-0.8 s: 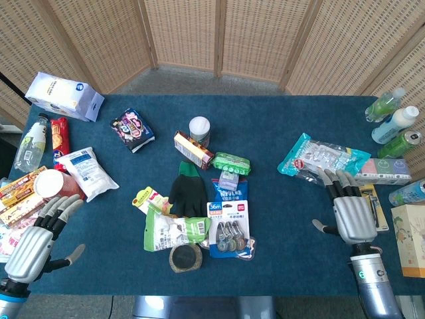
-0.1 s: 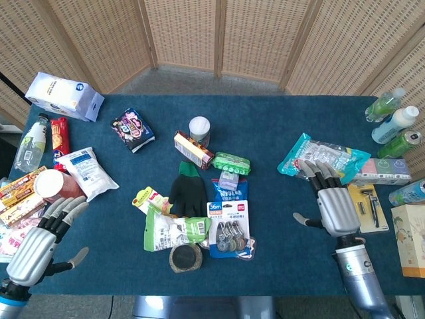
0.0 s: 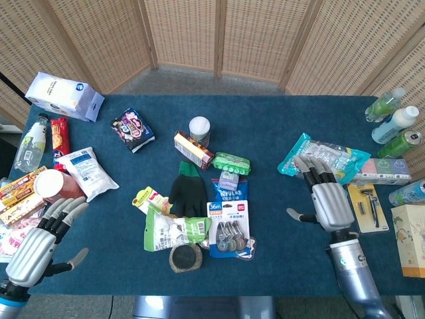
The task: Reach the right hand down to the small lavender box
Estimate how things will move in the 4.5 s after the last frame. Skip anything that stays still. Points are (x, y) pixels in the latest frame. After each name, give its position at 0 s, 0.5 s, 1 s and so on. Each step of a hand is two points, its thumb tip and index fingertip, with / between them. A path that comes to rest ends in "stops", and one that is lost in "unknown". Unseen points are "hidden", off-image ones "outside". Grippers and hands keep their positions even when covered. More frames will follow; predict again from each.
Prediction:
small lavender box: (228, 180) (228, 180) (228, 180) (226, 179) (225, 178) (225, 177) (226, 177) (226, 177) (226, 177) (211, 176)
left robot hand: (87, 249)/(88, 205) (80, 253)/(78, 207) (79, 253)/(78, 207) (76, 253)/(74, 208) (76, 253)/(73, 208) (75, 255)/(72, 210) (72, 258)/(68, 212) (66, 259)/(61, 213) (65, 259)/(60, 214) (62, 261)/(54, 215)
right robot hand: (288, 210)/(294, 157) (266, 185)/(269, 134) (254, 202)/(247, 156) (246, 209)/(231, 167) (247, 198)/(235, 156) (246, 183)/(237, 139) (239, 173)/(230, 129) (236, 171)/(227, 127) (236, 173)/(228, 131) (227, 173)/(224, 142)

